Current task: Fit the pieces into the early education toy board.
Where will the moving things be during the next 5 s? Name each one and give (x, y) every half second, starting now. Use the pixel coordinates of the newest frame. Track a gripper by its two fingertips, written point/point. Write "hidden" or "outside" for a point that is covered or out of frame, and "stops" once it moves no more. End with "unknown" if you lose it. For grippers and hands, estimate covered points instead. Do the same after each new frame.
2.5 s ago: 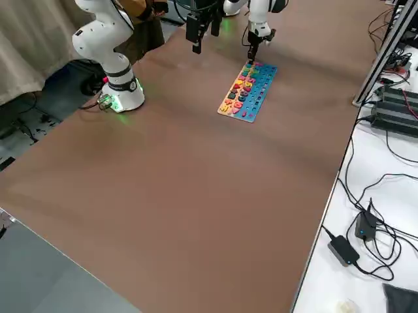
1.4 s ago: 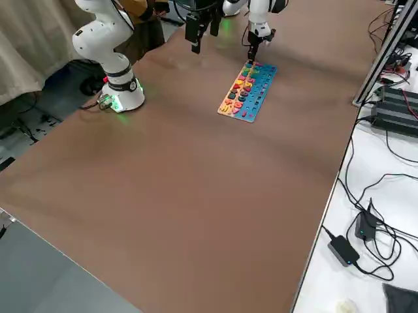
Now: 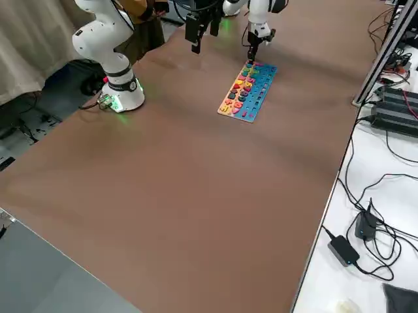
left gripper: (196, 53)/(214, 36) (196, 53)/(214, 36) (199, 53)/(217, 36) (202, 53)/(221, 36) (208, 52)/(226, 36) (214, 52)/(231, 35) (220, 51)/(236, 35) (224, 51)/(239, 35) (228, 53)/(242, 37) (233, 60)/(247, 44) (239, 68)/(252, 51)
right gripper: (251, 64)/(252, 61) (251, 64)/(252, 61) (251, 64)/(252, 61) (251, 64)/(252, 61) (251, 64)/(253, 60) (259, 57)/(260, 53) (268, 48)/(269, 44) outside outside outside outside

